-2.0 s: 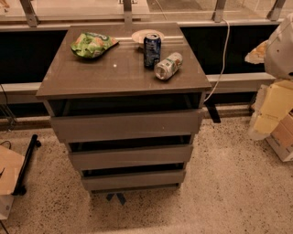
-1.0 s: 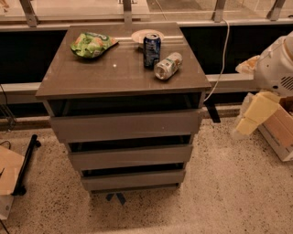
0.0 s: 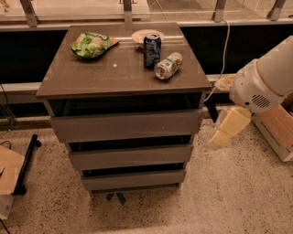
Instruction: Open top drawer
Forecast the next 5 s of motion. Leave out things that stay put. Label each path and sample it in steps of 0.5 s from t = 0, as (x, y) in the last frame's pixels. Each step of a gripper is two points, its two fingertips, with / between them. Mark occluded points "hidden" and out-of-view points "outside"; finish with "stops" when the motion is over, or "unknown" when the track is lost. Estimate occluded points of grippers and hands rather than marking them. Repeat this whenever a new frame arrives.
robot gripper: (215, 85)/(211, 146) (190, 95)/(184, 153) (174, 101)/(168, 155) (175, 100)/(166, 152) (176, 99)/(163, 148) (178, 100)/(163, 145) (174, 100)/(159, 139) (170, 102)/(153, 139) (166, 104)/(148, 139) (163, 107)/(149, 134) (156, 115)/(152, 125)

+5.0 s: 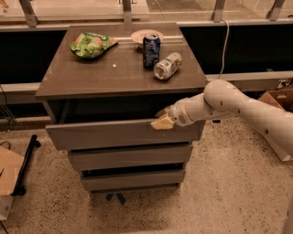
gray top drawer: (126, 124) (126, 125) (126, 126) (126, 126) (127, 126) (127, 127) (127, 129) (127, 131) (127, 132) stops
robot gripper: (156, 115)/(152, 125) (154, 117)/(151, 126) (152, 114)/(146, 132) (160, 109)/(149, 140) (164, 109)/(152, 144) (164, 114)/(155, 143) (160, 122)/(156, 137) (161, 127)/(158, 140) (167, 128)/(162, 146) (177, 127)/(168, 155) (186, 126)/(173, 163)

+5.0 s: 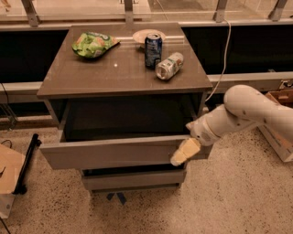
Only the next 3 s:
gray top drawer: (128, 134) (127, 138) (127, 138) (127, 141) (127, 144) (128, 149) (129, 150)
robot gripper: (186, 126)/(173, 163) (185, 131)/(174, 166) (183, 133)/(175, 166) (181, 142)/(177, 167) (179, 151)/(179, 168) (185, 157)/(188, 180) (190, 159)/(197, 195)

